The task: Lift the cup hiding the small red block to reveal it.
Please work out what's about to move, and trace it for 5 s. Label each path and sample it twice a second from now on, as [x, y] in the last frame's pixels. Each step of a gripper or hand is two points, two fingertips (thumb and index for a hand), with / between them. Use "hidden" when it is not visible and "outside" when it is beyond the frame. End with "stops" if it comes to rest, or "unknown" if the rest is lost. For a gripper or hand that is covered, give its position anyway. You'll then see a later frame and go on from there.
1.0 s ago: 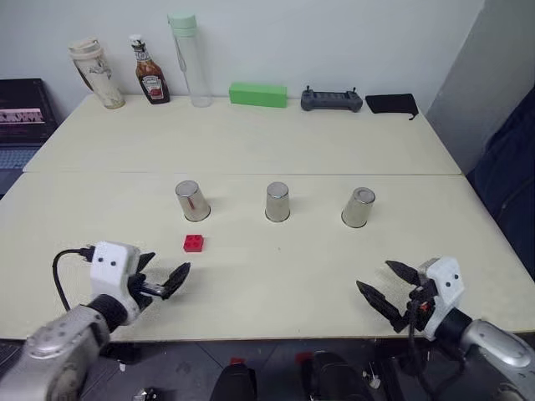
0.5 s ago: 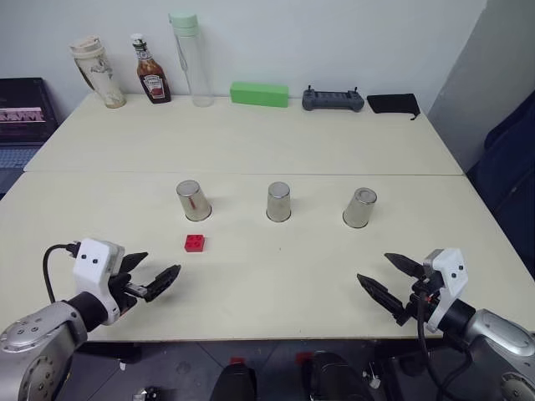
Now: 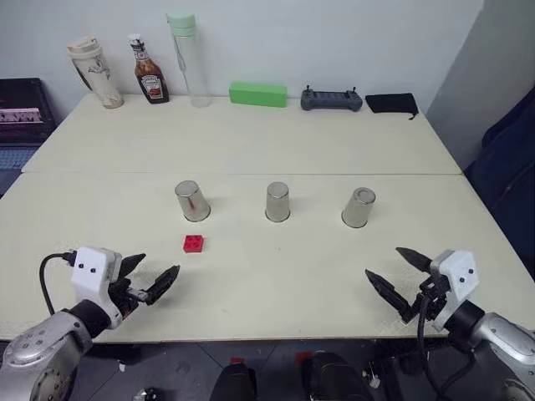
steel cup: [194, 201] [194, 201] [192, 202] [187, 204] [192, 203] [192, 203] [267, 203] stops
steel cup: [278, 202] [278, 202] [278, 202] [278, 202] [278, 202] [271, 203] [182, 206] stops
left gripper: [146, 254]/[180, 266] [145, 246]/[183, 259] [154, 247]/[191, 259] [155, 246]/[192, 258] [155, 244]/[192, 256] [155, 243]/[191, 256] [155, 245]/[191, 256] [160, 243]/[194, 257] [166, 240]/[198, 258] [172, 237]/[201, 258] [171, 236]/[202, 257]
right gripper: [365, 269]/[395, 248] [368, 267]/[401, 244] [366, 265]/[399, 243] [367, 264]/[400, 242] [365, 264]/[399, 242] [364, 262]/[398, 241] [365, 262]/[399, 241] [343, 252]/[374, 232] [314, 236]/[342, 218] [286, 221]/[310, 203] [272, 212]/[296, 196]
hand on the left: outside outside [284, 145]/[270, 141] [202, 215]/[175, 215] [207, 214]/[182, 214] [209, 216]/[183, 215] outside outside outside outside outside
hand on the right: outside outside outside outside outside [269, 191]/[255, 190] [178, 196]/[154, 201] outside outside outside outside

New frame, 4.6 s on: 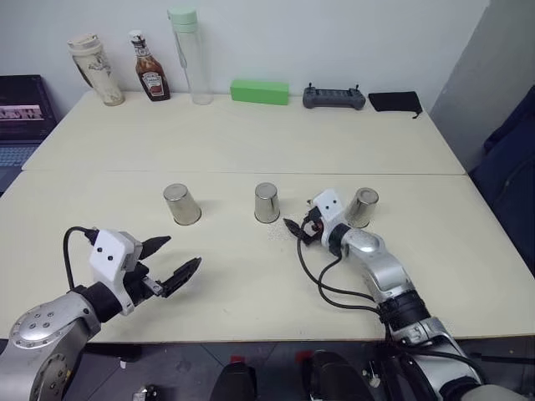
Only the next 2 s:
steel cup: [267, 203] [266, 202] [265, 201] [274, 201] [288, 205]
right gripper: [283, 218]/[308, 200] [269, 211]/[293, 195] [255, 204]/[278, 189] [261, 206]/[284, 190] [275, 214]/[298, 197]

